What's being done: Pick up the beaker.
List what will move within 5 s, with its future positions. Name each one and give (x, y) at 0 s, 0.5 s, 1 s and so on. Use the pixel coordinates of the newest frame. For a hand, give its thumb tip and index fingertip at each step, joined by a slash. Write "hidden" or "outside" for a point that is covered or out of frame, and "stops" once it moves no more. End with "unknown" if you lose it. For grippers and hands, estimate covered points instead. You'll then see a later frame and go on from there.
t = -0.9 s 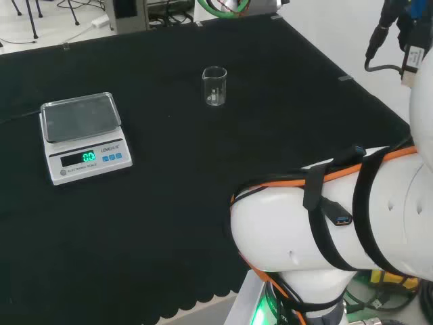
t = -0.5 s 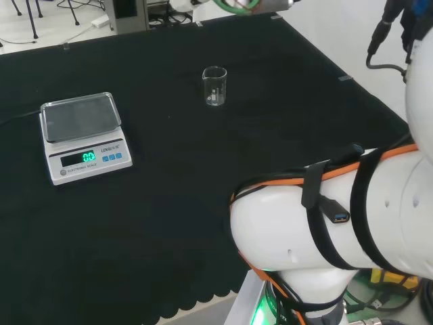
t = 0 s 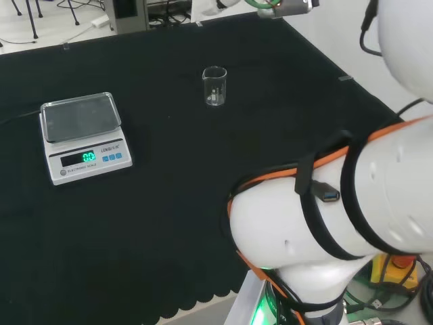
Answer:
clear glass beaker: (214, 86) (214, 86) (214, 86) (214, 86) (214, 86) (214, 86) (214, 87) (213, 88) (214, 88) (215, 80) (205, 65)
robot hand: (206, 9)/(261, 12) (228, 27)/(277, 32) (206, 43)/(246, 47) (192, 64)/(225, 64) (193, 80)/(221, 76) (198, 87)/(223, 81) (201, 91)/(223, 85) (204, 95)/(223, 89) (202, 95)/(222, 89) (202, 87)/(222, 81) (193, 72)/(213, 66)

